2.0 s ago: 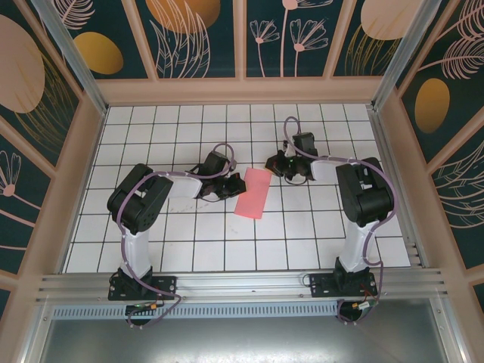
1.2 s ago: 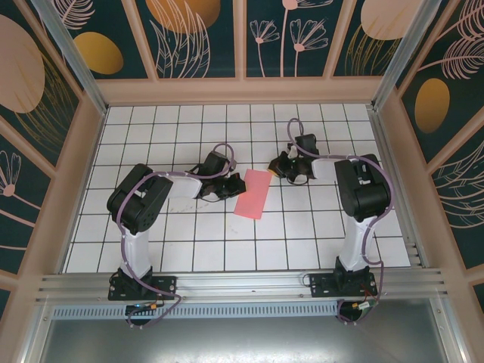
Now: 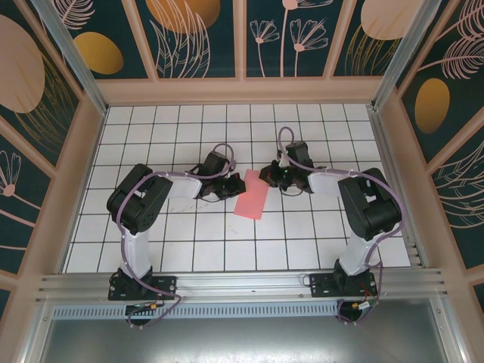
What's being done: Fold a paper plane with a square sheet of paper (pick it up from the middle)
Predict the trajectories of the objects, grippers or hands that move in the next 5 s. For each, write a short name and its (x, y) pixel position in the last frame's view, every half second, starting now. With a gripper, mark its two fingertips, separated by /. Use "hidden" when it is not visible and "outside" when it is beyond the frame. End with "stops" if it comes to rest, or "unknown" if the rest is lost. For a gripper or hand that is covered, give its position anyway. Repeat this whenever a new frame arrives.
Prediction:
robot's left gripper: (245, 190)/(245, 190) (245, 191)/(245, 190) (245, 191)/(245, 190) (245, 191)/(245, 190) (245, 191)/(245, 190) (245, 191)/(245, 191) (245, 191)/(245, 191) (244, 191)/(245, 191) (241, 188)/(242, 188) (228, 184)/(228, 184) (223, 183)/(224, 182)
robot's right gripper: (259, 177)/(259, 177) (262, 190)/(262, 190) (258, 204)/(258, 204) (260, 205)/(261, 205) (255, 215)/(256, 215) (263, 185)/(264, 185) (266, 173)/(266, 173) (265, 173)/(266, 173) (262, 184)/(265, 186) (260, 191)/(263, 193) (254, 192)/(257, 193)

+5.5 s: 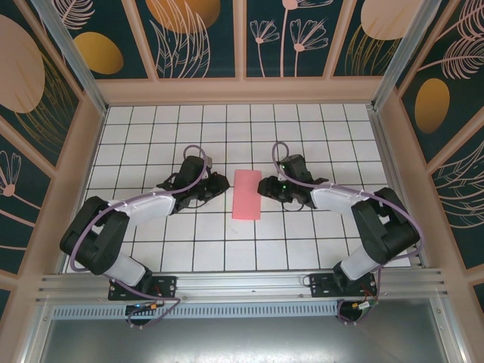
robot's left gripper: (226, 186)/(228, 184) (229, 189)/(234, 186) (231, 191)/(237, 188) (232, 196)/(238, 191) (236, 197)/(241, 193) (242, 190)/(242, 190) (240, 190)/(240, 190) (240, 190)/(241, 190) (240, 191)/(240, 191) (240, 189)/(241, 189) (220, 186)/(228, 182)
robot's right gripper: (259, 189)/(267, 192) (260, 192)/(267, 196) (255, 196)/(261, 200) (254, 200)/(261, 203) (254, 199)/(260, 203) (254, 196)/(261, 201) (246, 196)/(255, 197) (231, 211)/(243, 207) (230, 213)/(240, 208) (237, 208)/(237, 208) (247, 203)/(247, 203)

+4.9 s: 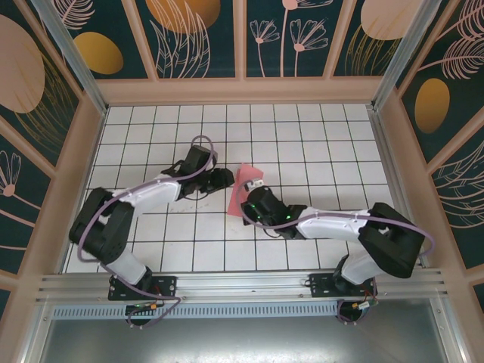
robot's left gripper: (224, 184)/(232, 180) (228, 195)/(232, 194) (236, 203)/(238, 203) (235, 207)/(237, 207) (233, 207)/(234, 207) stops
robot's right gripper: (244, 205)/(244, 205) (252, 203)/(252, 203) (255, 201)/(255, 201) (257, 201)/(257, 201) (254, 198)/(254, 198) (253, 198)/(254, 198) (253, 197)/(253, 197) (254, 197)/(254, 197) (253, 195)/(253, 195) stops

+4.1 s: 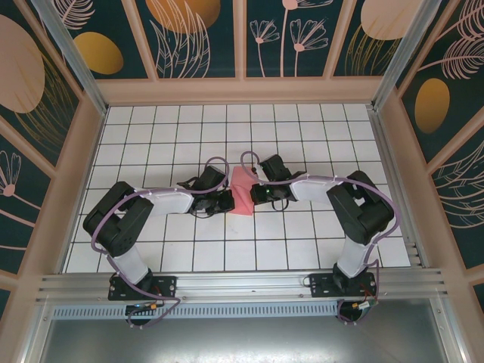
robot's left gripper: (231, 206)/(232, 206) (231, 206)/(232, 206) (231, 206)/(232, 206) (231, 206)/(232, 206) (230, 206)/(231, 205) (226, 206)/(227, 206) (226, 206)/(227, 206) (226, 206)/(227, 206) (225, 206)/(227, 206) (223, 181)/(224, 181) (233, 183)/(233, 183)

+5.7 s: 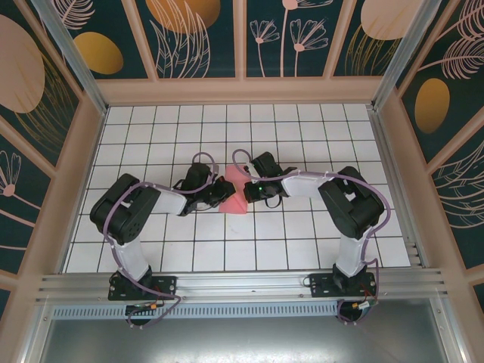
robot's right gripper: (247, 195)/(247, 195) (246, 195)/(247, 195) (244, 183)/(249, 183) (234, 202)/(235, 202) (236, 203)/(236, 203) (239, 206)/(240, 206) (237, 203)/(238, 203) (239, 208)/(240, 208) (240, 209)/(241, 209) (246, 213)/(246, 213) (241, 202)/(242, 202)

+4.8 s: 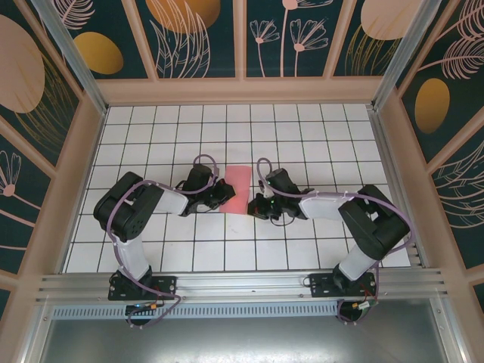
robot's left gripper: (235, 194)/(235, 193) (235, 193)/(235, 193) (236, 184)/(237, 183) (239, 187)/(241, 186) (232, 190)/(233, 189) (226, 186)/(227, 185) (215, 178)/(217, 177) (237, 187)/(238, 186) (232, 190)/(233, 190) stops
robot's right gripper: (248, 212)/(248, 212) (242, 206)/(242, 206) (242, 206)/(242, 206) (242, 206)/(242, 206) (242, 206)/(242, 206) (241, 205)/(241, 205) (241, 205)/(241, 205) (241, 205)/(241, 205) (242, 205)/(243, 205) (237, 197)/(237, 197) (237, 205)/(238, 205)

